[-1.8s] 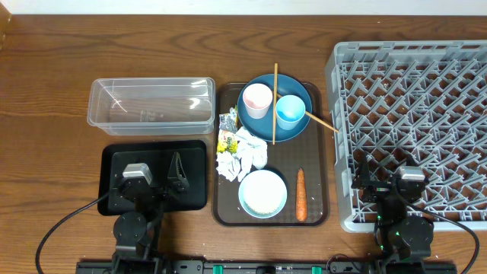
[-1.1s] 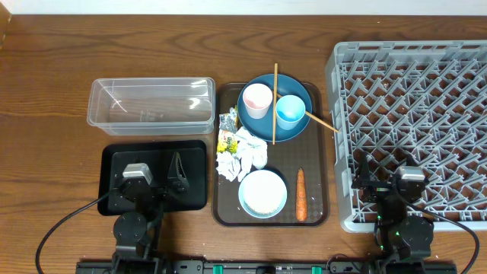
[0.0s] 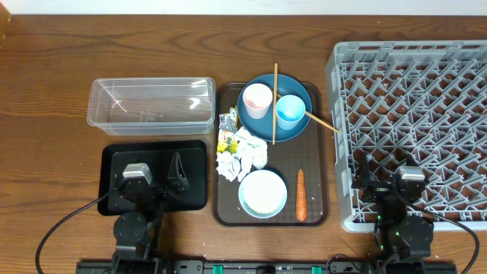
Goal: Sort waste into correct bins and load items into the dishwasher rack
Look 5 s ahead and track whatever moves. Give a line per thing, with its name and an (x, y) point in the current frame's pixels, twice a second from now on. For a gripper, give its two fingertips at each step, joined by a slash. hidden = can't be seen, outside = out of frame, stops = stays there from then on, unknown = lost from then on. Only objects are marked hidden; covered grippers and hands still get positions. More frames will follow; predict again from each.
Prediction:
robot's left gripper: (136, 159)/(173, 153) (136, 159)/(173, 153) (142, 154)/(179, 152) (140, 169)/(180, 165) (167, 165)/(197, 146) (224, 161)/(258, 148) (221, 162)/(255, 151) (230, 162)/(244, 158) (236, 152)/(237, 151) (216, 131)/(218, 131) (159, 105)/(160, 104)

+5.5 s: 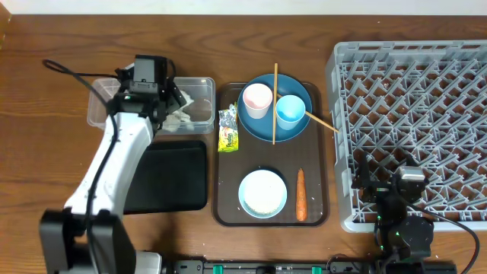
yellow and silver wrapper: (228, 129) (228, 129) hidden hidden hidden hidden (165, 107) (137, 108) stops
robot's left gripper: (134, 114)/(166, 95) (193, 129)/(224, 125) (210, 149)/(238, 149) (216, 150)/(241, 151) (225, 150)/(234, 150) (227, 150)/(228, 150) (202, 121)/(202, 121) (169, 105)/(170, 105) (162, 122)/(189, 108) (238, 159)/(266, 162) (272, 187)/(293, 193)

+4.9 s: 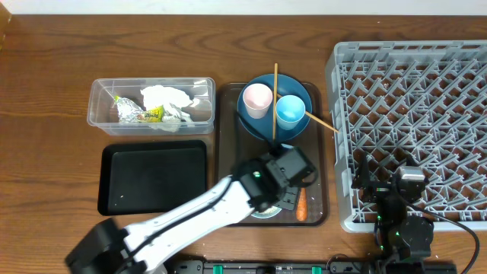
light blue bowl: (263, 193) (262, 193) (261, 193) (256, 190) (229, 175) (187, 159) (172, 161) (168, 157) (169, 149) (168, 151) (173, 153)
white rice: (263, 194) hidden hidden hidden hidden hidden (156, 173) stops
robot's left gripper: (269, 186)/(292, 192) (273, 192)/(287, 196) (278, 193)/(284, 195) (276, 194)/(277, 195) (255, 178)/(256, 178) (192, 151)/(193, 150) (174, 158)/(174, 158) (163, 146)/(163, 146) (160, 140)/(160, 139) (159, 141)/(158, 140) (166, 147)/(166, 146)

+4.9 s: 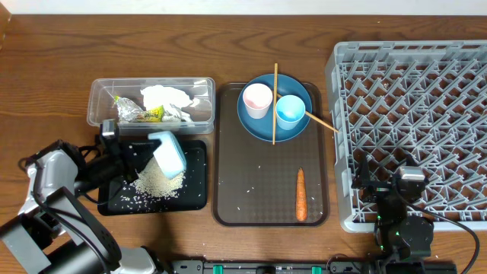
light blue bowl: (168, 154) (193, 152) (214, 157) (234, 165) (245, 172) stops
robot's left gripper: (163, 146)/(163, 145) (187, 146)/(188, 146) (243, 161)/(244, 162) (250, 165)/(251, 165) (261, 174)/(265, 175) (268, 173)/(290, 178) (301, 190)/(322, 197) (297, 196)/(312, 200) (296, 188)/(303, 190) (191, 161)/(198, 159) (176, 178)/(182, 176)

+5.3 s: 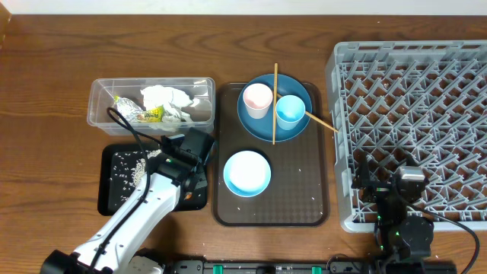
robot's left gripper: (174, 179)/(184, 176) (169, 177)/(186, 173) (167, 143)/(190, 137) (156, 144)/(189, 136) (163, 142)/(194, 135) (193, 124)/(221, 116) (235, 92)/(256, 87) (235, 104)/(254, 100) (232, 92)/(251, 88) (240, 101)/(248, 99) (242, 98)/(243, 98)
robot's right gripper: (364, 154)/(406, 156) (364, 154)/(406, 156) (364, 154)/(406, 156) (355, 156)/(396, 154) (369, 152)/(417, 147) (350, 114)/(392, 114) (341, 119)/(381, 120) (346, 122)/(387, 122) stops

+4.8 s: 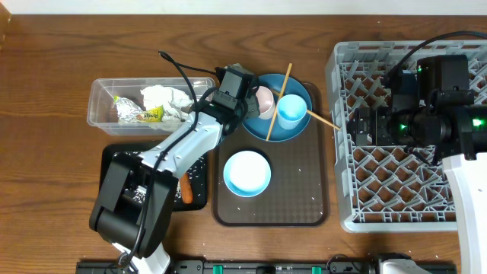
pale pink cup: (261, 102) (259, 96) (259, 93) (279, 110) (286, 118) (286, 116) (288, 115) (308, 91) (366, 89) (374, 102) (366, 118)
robot's left gripper: (243, 100)/(244, 100) (222, 85)/(223, 84) (235, 92)/(236, 92) (260, 106)/(260, 106) (268, 114)/(269, 114) (267, 113)/(268, 113) (271, 118)/(272, 116) (250, 103)/(254, 99) (206, 132)/(212, 127) (207, 149)/(216, 147) (205, 149)/(214, 148)
robot's right gripper: (349, 126)/(391, 126) (340, 122)/(379, 116) (315, 159)/(326, 125) (313, 158)/(315, 112) (295, 153)/(290, 112) (292, 142)/(289, 107) (291, 136)/(289, 111) (304, 113)/(310, 94) (368, 101)/(391, 102) (365, 123)/(387, 125) (357, 128)/(378, 130)

